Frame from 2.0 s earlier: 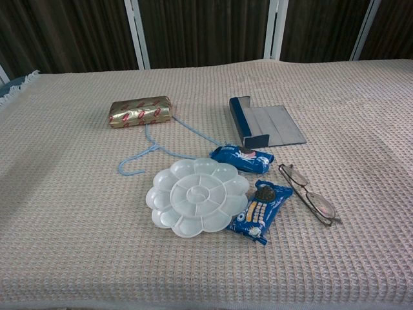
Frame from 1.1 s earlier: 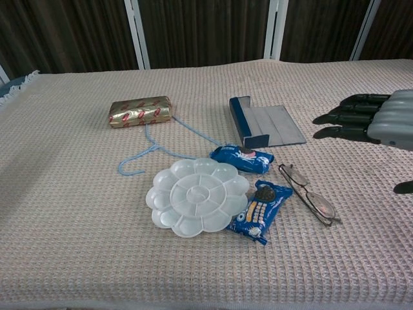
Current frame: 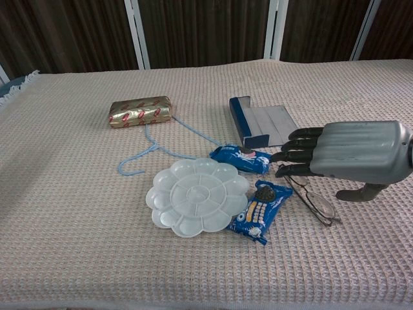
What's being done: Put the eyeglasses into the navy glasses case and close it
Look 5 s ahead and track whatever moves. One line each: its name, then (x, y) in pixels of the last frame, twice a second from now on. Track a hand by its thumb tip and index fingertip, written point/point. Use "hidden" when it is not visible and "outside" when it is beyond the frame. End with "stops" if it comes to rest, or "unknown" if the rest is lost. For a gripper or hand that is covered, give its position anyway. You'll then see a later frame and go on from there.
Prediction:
wire-rimmed eyeglasses: (311, 194) (318, 195) (349, 197) (364, 201) (372, 205) (376, 207) (376, 200) (362, 155) (331, 117) (307, 105) (275, 112)
silver five-fingered robot hand: (337, 195)/(276, 175) (354, 199)/(298, 182) (399, 208)/(335, 187) (403, 213)/(346, 189) (392, 212)/(361, 197) (381, 210)/(370, 199) (378, 199)/(374, 195) (363, 153)/(363, 150) (336, 114)/(336, 111) (312, 102)/(311, 99) (277, 110)/(276, 107)

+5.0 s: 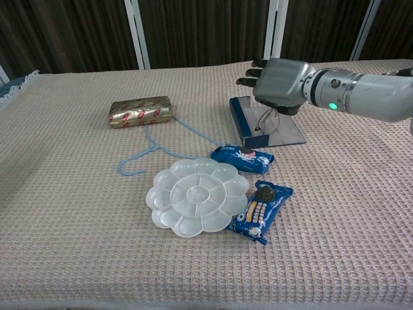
wire-rimmed eyeglasses: (275, 112) (269, 119) (266, 125) (266, 129) (273, 129) (271, 131) (267, 131) (267, 131) (267, 131) (267, 131) (263, 131)
silver five-fingered robot hand: (277, 110)/(276, 107) (272, 117)/(271, 114) (272, 124)/(270, 121) (272, 129)/(270, 126) (279, 128)/(276, 126) (269, 127)/(263, 124) (274, 124)/(250, 112) (296, 122)/(255, 96) (298, 129)/(251, 93) (290, 135)/(243, 101) (281, 132)/(234, 96)

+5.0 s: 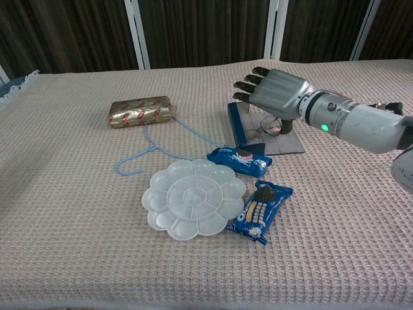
wire-rimmed eyeglasses: (263, 131) (258, 130) (252, 129) (248, 129) (247, 128) (247, 128) (247, 128) (253, 130) (270, 132) (274, 134) (276, 135)
navy glasses case: (263, 131) (263, 131) (263, 131) (263, 131) (263, 131) (263, 131) (263, 131) (270, 134) (285, 143) (289, 147) (290, 148)
silver five-fingered robot hand: (281, 132)/(234, 96) (269, 128)/(222, 92) (257, 127)/(210, 91) (245, 126)/(198, 89) (241, 117)/(203, 89) (233, 103)/(219, 98) (225, 114)/(217, 115) (239, 110)/(237, 116) (272, 112)/(268, 116) (294, 120)/(272, 96) (320, 147)/(291, 107)

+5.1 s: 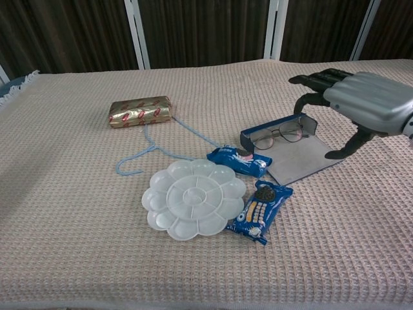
wire-rimmed eyeglasses: (276, 135) (276, 135) (276, 135) (275, 134) (271, 132) (266, 129) (259, 124) (255, 122) (256, 122) (265, 128) (291, 149)
navy glasses case: (290, 148) (290, 148) (290, 148) (289, 147) (286, 144) (280, 140) (272, 132) (266, 127) (264, 124) (275, 130) (303, 151)
blue Oreo packet: (240, 161) (240, 161) (240, 161) (240, 161) (240, 161) (240, 161) (237, 158) (229, 153) (222, 151) (221, 151) (224, 153)
silver five-fingered robot hand: (326, 156)/(296, 114) (328, 177)/(312, 150) (323, 177)/(309, 154) (319, 171)/(309, 154) (316, 167)/(308, 156) (310, 161)/(304, 151) (301, 149)/(299, 142) (294, 138)/(293, 134) (292, 131)/(291, 128) (302, 134)/(301, 130) (334, 157)/(333, 152)

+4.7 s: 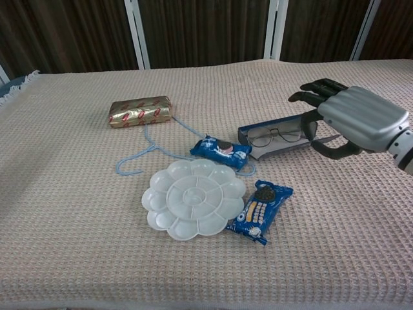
wire-rimmed eyeglasses: (274, 134) (302, 159) (306, 161) hidden hidden hidden hidden hidden hidden hidden hidden
navy glasses case: (285, 136) (314, 160) (316, 161) (313, 158) (312, 157) (312, 159) (312, 159) (312, 159) (314, 161) (308, 156) (305, 154)
silver five-fingered robot hand: (312, 143)/(311, 139) (349, 166)/(347, 161) (342, 154)/(340, 148) (330, 140)/(328, 134) (320, 133)/(317, 130) (321, 140)/(303, 112) (328, 157)/(294, 110) (330, 171)/(299, 139) (325, 168)/(304, 144) (327, 165)/(289, 121) (373, 148)/(334, 79)

